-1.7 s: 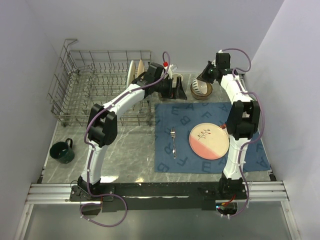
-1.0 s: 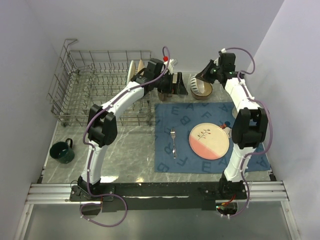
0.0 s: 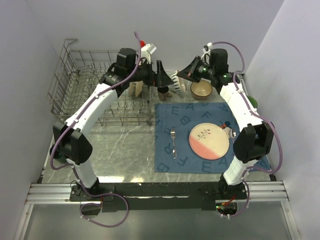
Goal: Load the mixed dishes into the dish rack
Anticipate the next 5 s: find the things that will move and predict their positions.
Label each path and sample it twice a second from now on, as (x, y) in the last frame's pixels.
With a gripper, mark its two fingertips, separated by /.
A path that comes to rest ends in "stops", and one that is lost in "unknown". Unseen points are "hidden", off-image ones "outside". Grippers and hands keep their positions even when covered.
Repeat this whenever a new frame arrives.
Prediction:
white bowl with dark stripes: (177, 83) (166, 85) (156, 87) (153, 93) (155, 114) (153, 136) (152, 143) (150, 145) stops
robot's left gripper: (163, 80)/(174, 83) (150, 87)/(163, 87) (145, 83)/(158, 83) (130, 80)/(143, 80) (128, 90)/(140, 90) (122, 118)/(134, 115) (115, 135)/(128, 130) (110, 136)/(123, 131) (111, 137)/(124, 132) (132, 136)/(145, 134) (154, 136)/(168, 138)
robot's right gripper: (177, 74)/(177, 74) (163, 72)/(163, 72) (152, 76)/(152, 76) (151, 85)/(151, 85) (157, 107)/(157, 107) (150, 133)/(150, 133) (146, 140)/(146, 140) (138, 145)/(138, 145) (139, 152)/(149, 148) (160, 133)/(173, 133) (180, 130)/(192, 132)

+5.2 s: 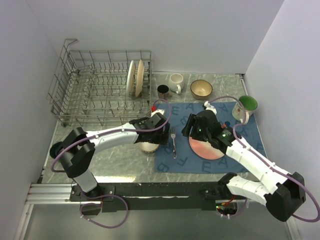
white bowl with dark stripes: (149, 144) (149, 144) (148, 142) (147, 135) (136, 109) (129, 94) (132, 96) (132, 98) (131, 101) (130, 104) (130, 104)
robot's left gripper: (153, 140)/(167, 142) (156, 145)/(164, 146) (160, 143)/(160, 143) (161, 133)/(161, 133) (149, 104)/(149, 104) (137, 83)/(137, 83) (134, 89)/(134, 89) (134, 93)/(134, 93) (133, 98)/(133, 98) stops

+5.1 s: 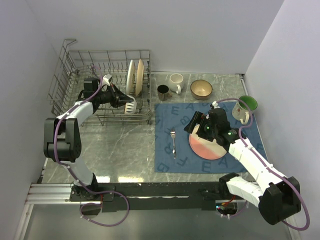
white bowl with dark stripes: (130, 104) (130, 103) (130, 99) (128, 95) (117, 88) (115, 91) (115, 93) (114, 94) (112, 98) (110, 102) (110, 104)
robot's left gripper: (133, 101)/(133, 100) (133, 98)/(133, 98) (132, 96)/(132, 96) (130, 89)/(130, 89) (117, 83)/(117, 83) (117, 87)/(118, 87) (116, 87)/(116, 87) (115, 88)/(115, 88) (115, 93)/(115, 93) (113, 96)/(113, 96) (113, 97)/(113, 97)
robot's right gripper: (185, 129)/(199, 134) (185, 129)/(199, 135) (185, 129)/(199, 135) (186, 129)/(199, 134) (184, 121)/(197, 126) (179, 111)/(193, 117) (179, 98)/(193, 104) stops

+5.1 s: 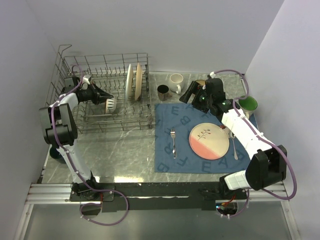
brown ceramic bowl: (202, 89) (202, 89) (202, 89) (202, 89) (202, 89) (202, 89) (200, 89) (198, 89) (199, 91) (193, 112) (192, 116)
robot's left gripper: (113, 97)/(113, 97) (111, 100)/(114, 94) (105, 97)/(111, 87) (94, 89)/(103, 78) (88, 74)/(99, 64) (91, 63)/(101, 57) (106, 65)/(115, 62) (116, 69)/(125, 67) (136, 76)/(148, 78) (176, 96)/(188, 109) (187, 122)/(194, 136)
robot's right gripper: (181, 99)/(194, 106) (180, 99)/(194, 106) (180, 98)/(193, 105) (184, 92)/(197, 100) (201, 95)/(212, 104) (201, 94)/(211, 102) (201, 96)/(206, 101) (204, 97)/(204, 97) (209, 93)/(209, 93) (203, 115)/(203, 115) (200, 122)/(201, 122)

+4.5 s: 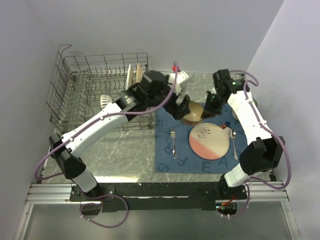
brown ceramic bowl: (193, 113) (192, 116) (191, 116) (180, 112) (165, 107) (134, 88) (110, 85) (101, 92) (95, 91) (94, 94) (93, 95)
robot's left gripper: (178, 97)/(190, 111) (187, 122)/(194, 136) (192, 132)/(193, 133) (189, 133)/(190, 135) (179, 118)/(180, 119) (146, 81)/(147, 81) (114, 76)/(114, 75) (104, 83)/(105, 82) (95, 83)/(96, 82) (97, 87)/(97, 86) (92, 87)/(92, 86)
robot's right gripper: (202, 117)/(203, 117) (200, 122)/(201, 122) (197, 121)/(198, 121) (190, 122)/(197, 125) (183, 106)/(196, 114) (187, 96)/(198, 107) (186, 96)/(196, 107) (185, 97)/(196, 109) stops

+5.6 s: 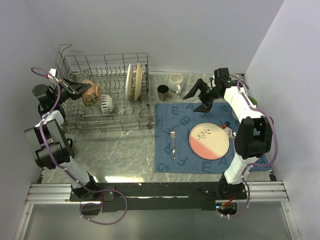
brown ceramic bowl: (91, 93) (89, 97) (89, 100) (89, 101) (92, 103) (92, 104) (91, 103) (90, 101) (90, 102) (90, 101) (90, 97)
robot's left gripper: (91, 86)/(91, 85) (89, 88)/(89, 87) (89, 91)/(90, 90) (89, 90)/(89, 89) (94, 93)/(95, 92) (94, 94)/(95, 93) (91, 99)/(96, 91) (87, 95)/(93, 88) (88, 95)/(92, 91) (94, 94)/(94, 94) (95, 85)/(95, 85)

